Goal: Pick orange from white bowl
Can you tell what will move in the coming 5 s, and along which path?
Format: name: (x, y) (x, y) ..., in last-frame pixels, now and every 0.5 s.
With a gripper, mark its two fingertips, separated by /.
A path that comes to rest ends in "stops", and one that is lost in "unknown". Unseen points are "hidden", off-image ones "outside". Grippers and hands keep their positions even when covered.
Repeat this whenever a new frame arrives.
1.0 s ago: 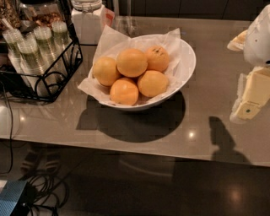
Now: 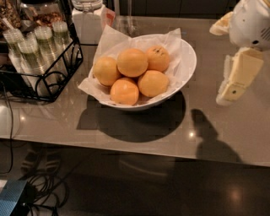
orange: (132, 63) (132, 63) (132, 63) (132, 63) (132, 63) (132, 63) (132, 63) (132, 63) (132, 62) (134, 62) (138, 60)
robot gripper: (221, 103)/(211, 31) (202, 85)/(190, 20) (181, 74)/(169, 16) (177, 74)/(165, 18) (164, 76)/(153, 24) (153, 78)/(143, 32) (142, 80)/(132, 40) (133, 81)/(126, 46) (129, 77)/(128, 49) (130, 77)/(129, 48) (133, 78)/(132, 45)

